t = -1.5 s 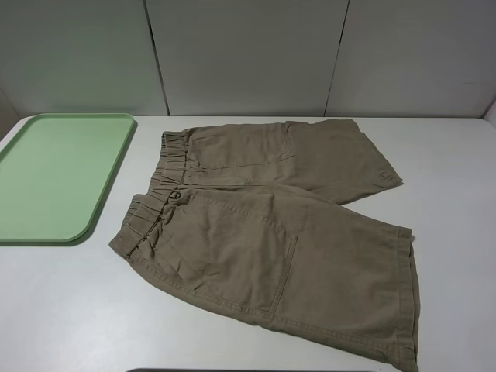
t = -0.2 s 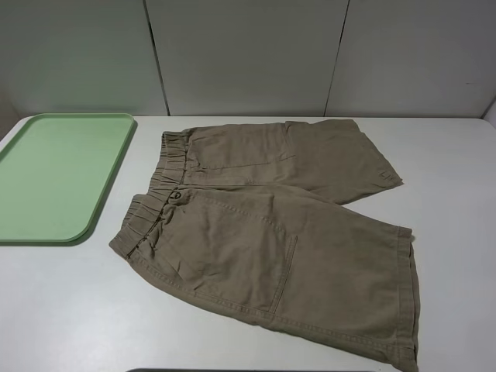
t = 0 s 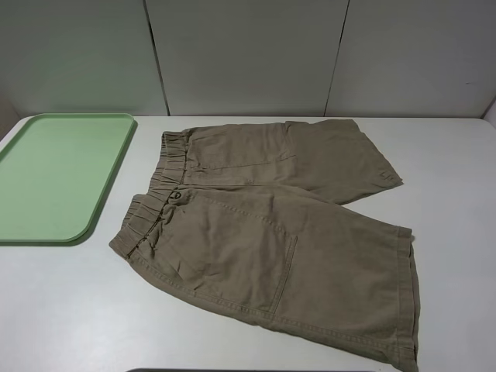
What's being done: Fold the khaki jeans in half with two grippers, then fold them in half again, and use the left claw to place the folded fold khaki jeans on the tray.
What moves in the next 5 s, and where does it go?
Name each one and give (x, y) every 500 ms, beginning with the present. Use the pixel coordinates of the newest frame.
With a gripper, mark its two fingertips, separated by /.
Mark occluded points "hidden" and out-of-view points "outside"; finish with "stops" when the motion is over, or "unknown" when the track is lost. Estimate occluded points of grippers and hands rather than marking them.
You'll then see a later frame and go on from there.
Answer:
left gripper: outside outside outside outside (81, 164)/(51, 121) (123, 163)/(104, 113) (136, 188)/(130, 139) (135, 230)/(136, 188) (135, 249)/(140, 216) (140, 248)/(143, 223) (146, 247)/(147, 229)
right gripper: outside outside outside outside (420, 188)/(471, 116) (391, 243)/(409, 162) (394, 274)/(401, 205) (382, 300)/(387, 249) (369, 311)/(377, 273) (367, 320)/(375, 286) (365, 328)/(372, 299)

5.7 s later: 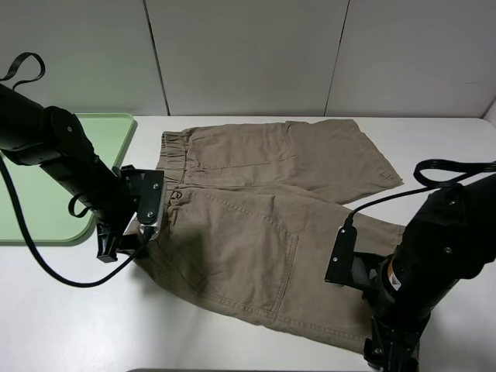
khaki shorts: (279, 234) (278, 231) (277, 226) (272, 212) (266, 190) (269, 161) (247, 143) (227, 134) (221, 140) (218, 152) (219, 159)
left gripper: (147, 250)/(149, 243) (147, 251)/(149, 245) (149, 245)/(150, 239) (153, 214)/(153, 208) (157, 165)/(157, 160) (152, 135)/(152, 130) (129, 123)/(130, 117) (110, 123)/(112, 117) (109, 124)/(111, 117) (99, 117)/(106, 105) (72, 86)/(83, 72)
right gripper: (367, 341)/(374, 319) (366, 325)/(369, 318) (363, 314)/(364, 307) (361, 272)/(362, 266) (360, 209)/(361, 203) (373, 155)/(374, 149) (341, 128)/(344, 122) (305, 112)/(309, 105) (296, 116)/(298, 108) (298, 122)/(287, 106) (316, 96)/(294, 73)

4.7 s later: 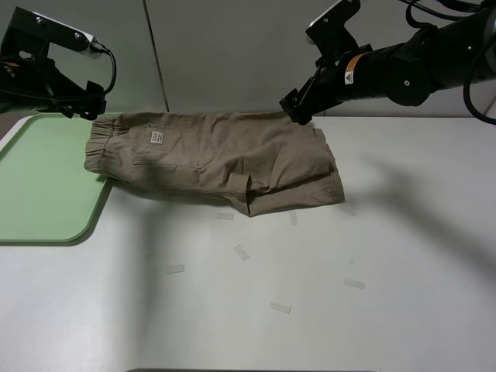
left gripper: (95, 119)/(105, 103) (59, 68)/(70, 54) (37, 37)/(50, 25) outside outside outside outside outside outside outside outside
right gripper: (300, 123)/(281, 103) (325, 81)/(301, 56) (339, 56)/(313, 28) outside outside outside outside outside outside (323, 76)/(358, 78) (290, 118)/(323, 117)

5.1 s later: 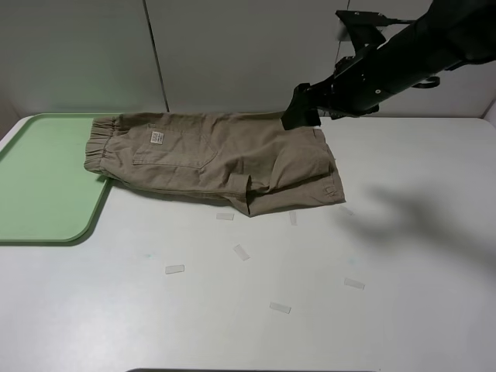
khaki shorts: (219, 159) (219, 159) (219, 159) (219, 159) (219, 159) (219, 159) (217, 160) (224, 164) (263, 178) (317, 188) (343, 188)
right gripper: (284, 126)/(316, 124) (267, 115)/(309, 117) (276, 112)/(316, 122) (299, 139)/(337, 145) (305, 151)/(342, 155) (294, 155)/(328, 157) (284, 166)/(295, 164) (302, 170)/(309, 167) (343, 187)/(349, 184) (399, 190)/(405, 186) (406, 174)/(412, 170)

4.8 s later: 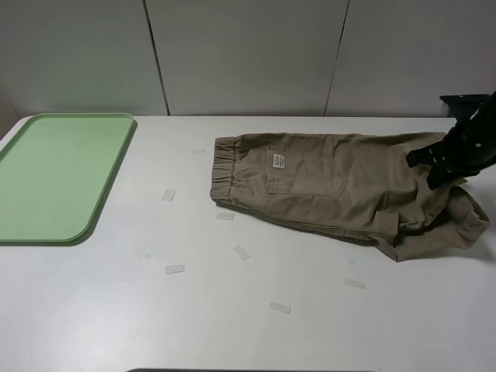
khaki shorts: (353, 190) (320, 183) (297, 180) (290, 178) (286, 176) stops
right gripper: (429, 186)/(435, 182) (358, 150)/(364, 148) (307, 158)/(313, 155) (276, 158)/(275, 155) (249, 157)/(239, 154) (254, 152)/(238, 150) (311, 139)/(319, 136) (433, 122)/(455, 124) outside outside outside

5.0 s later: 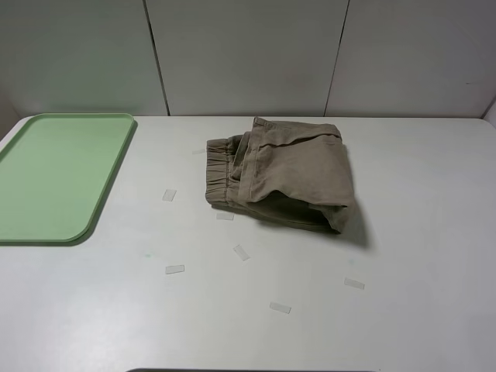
left gripper: outside outside outside outside outside outside outside outside outside (3, 154)/(60, 137) (82, 141)/(123, 125)

